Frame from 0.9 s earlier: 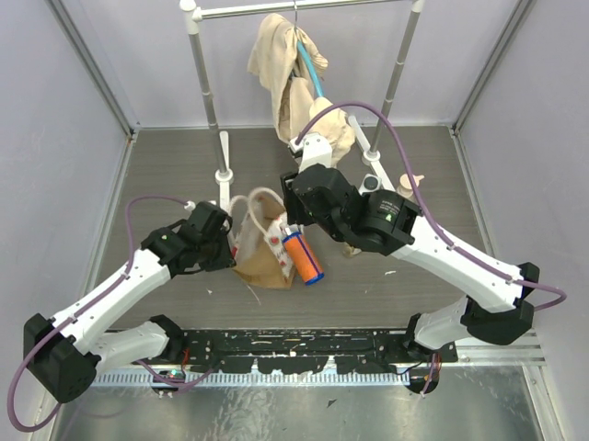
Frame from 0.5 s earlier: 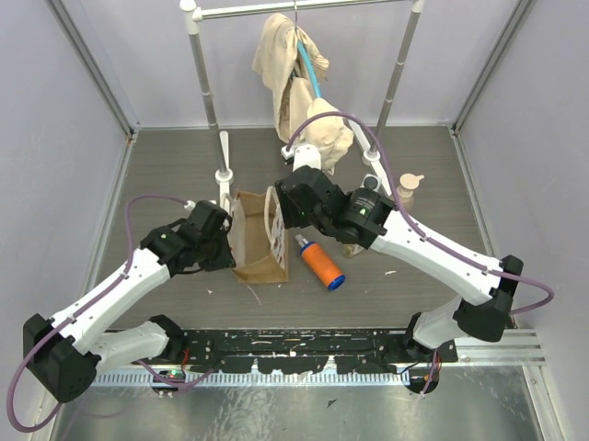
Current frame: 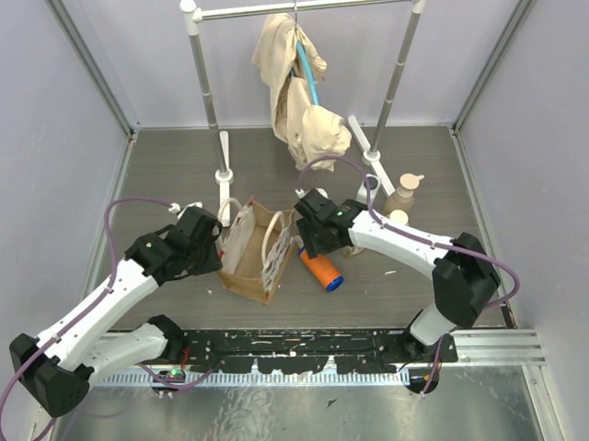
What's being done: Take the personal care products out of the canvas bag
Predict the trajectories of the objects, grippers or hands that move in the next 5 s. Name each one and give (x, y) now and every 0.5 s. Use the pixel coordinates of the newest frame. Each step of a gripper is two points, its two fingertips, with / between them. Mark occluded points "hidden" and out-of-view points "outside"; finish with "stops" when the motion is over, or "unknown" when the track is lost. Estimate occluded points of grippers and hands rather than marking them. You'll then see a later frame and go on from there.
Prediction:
orange bottle with blue trim: (318, 265) (310, 271) (302, 278) (301, 278) (310, 262) (323, 248) (326, 230) (325, 214) hidden (326, 220) (326, 220)
canvas bag with white handles: (256, 251) (244, 255) (234, 258) (225, 262) stops
beige garment on blue hanger: (300, 93) (304, 93) (306, 94) (305, 89) (306, 92) (305, 92) (301, 93) (296, 94) (291, 97) stops
robot's left gripper: (214, 265)/(220, 263) (188, 265)/(198, 262) (180, 265)/(191, 262) (171, 264)/(185, 259) (175, 265)/(186, 261) (184, 265)/(195, 261) (185, 265)/(196, 261) (185, 263)/(195, 260) (186, 264)/(196, 260) (177, 261)/(210, 250) (169, 212)/(206, 203)
robot's right gripper: (313, 254)/(332, 246) (297, 255)/(315, 249) (282, 271)/(298, 261) (283, 277)/(302, 265) (296, 257)/(314, 248) (316, 231)/(336, 227) (310, 208)/(330, 207) (314, 197)/(334, 199) (311, 197)/(344, 201) (279, 186)/(317, 183) (345, 116)/(389, 122)

